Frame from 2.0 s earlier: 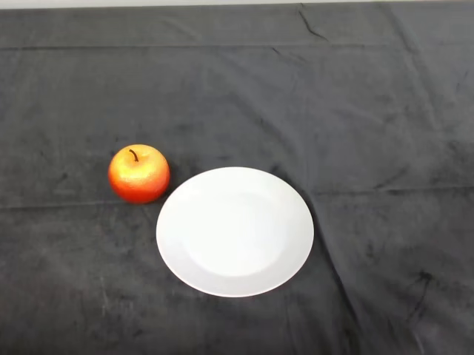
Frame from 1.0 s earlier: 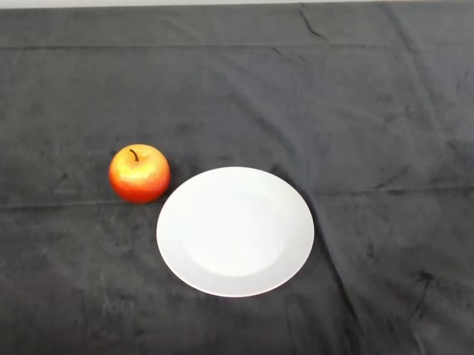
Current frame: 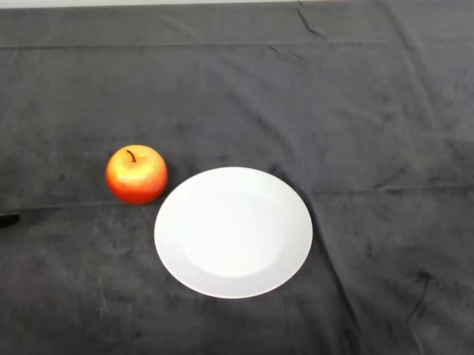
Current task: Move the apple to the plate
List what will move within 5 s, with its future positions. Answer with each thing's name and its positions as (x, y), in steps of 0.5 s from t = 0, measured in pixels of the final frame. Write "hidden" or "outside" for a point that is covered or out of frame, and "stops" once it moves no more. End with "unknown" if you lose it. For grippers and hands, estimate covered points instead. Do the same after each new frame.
red and yellow apple: (139, 174) (139, 174) (139, 174) (139, 174) (139, 174) (139, 174) (139, 177) (138, 169) (140, 119) (162, 169) (211, 206)
robot's left hand: outside (4, 174) (90, 174) (96, 171) (114, 175) (137, 181) (138, 183) (137, 145) (149, 154) (195, 183) (214, 238)

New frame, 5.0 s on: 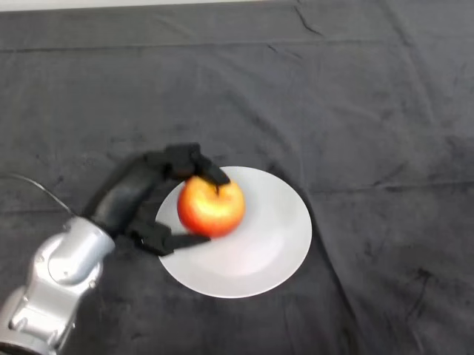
red and yellow apple: (211, 206) (225, 237) (219, 238) (223, 237) (220, 237) (210, 239) (217, 238) stops
robot's left hand: (214, 238) (218, 238) (208, 221) (197, 204) (124, 154) outside outside outside stops

